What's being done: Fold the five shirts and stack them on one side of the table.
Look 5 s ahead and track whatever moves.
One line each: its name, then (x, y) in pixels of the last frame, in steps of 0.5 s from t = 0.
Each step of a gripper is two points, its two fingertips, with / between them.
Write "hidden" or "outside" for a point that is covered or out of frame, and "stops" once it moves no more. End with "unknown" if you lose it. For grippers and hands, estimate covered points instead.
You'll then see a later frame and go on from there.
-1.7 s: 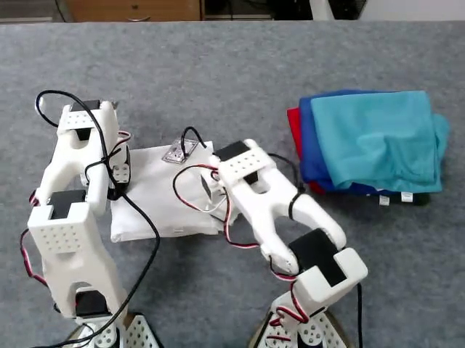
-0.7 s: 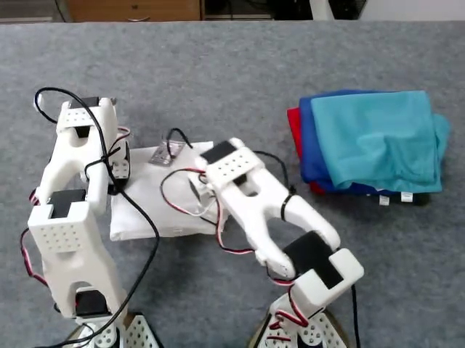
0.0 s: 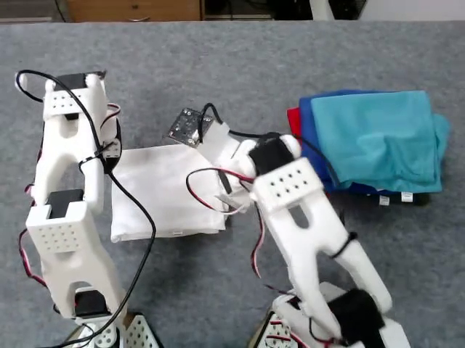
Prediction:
white shirt: (166, 191) (166, 191) (166, 191) (166, 191) (166, 191) (166, 191) (167, 188) (167, 185) (184, 170) (266, 111) (344, 100)
left gripper: (110, 170)/(99, 168) (95, 195)/(83, 195) (79, 221)/(67, 222) (80, 235)/(69, 236) (86, 245)/(76, 247) (92, 256)/(83, 257) stops
right gripper: (222, 199)/(240, 189) (221, 201)/(238, 191) (220, 204)/(237, 194) (213, 205)/(229, 196) (203, 206)/(219, 199) (194, 207)/(208, 201) (193, 201)/(205, 196) (194, 193)/(202, 190) (209, 177)/(214, 175) (278, 129)/(283, 128) (356, 121)/(361, 121)

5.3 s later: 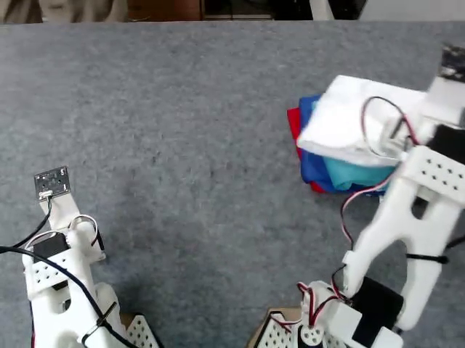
white shirt: (375, 122) (389, 146) stops
left gripper: (95, 257)/(86, 259) (95, 257)/(86, 259) (96, 258)/(88, 260) (97, 259)/(89, 260) (108, 256)/(99, 257) (118, 253)/(109, 253) (121, 255)/(112, 256) (122, 258)/(114, 259) (123, 261)/(114, 263) stops
right gripper: (392, 139)/(397, 141) (402, 161)/(407, 162) (404, 155)/(413, 160) (407, 149)/(418, 158) (357, 180)/(367, 184) (306, 211)/(315, 211) (287, 226)/(296, 223) (280, 233)/(289, 230) stops

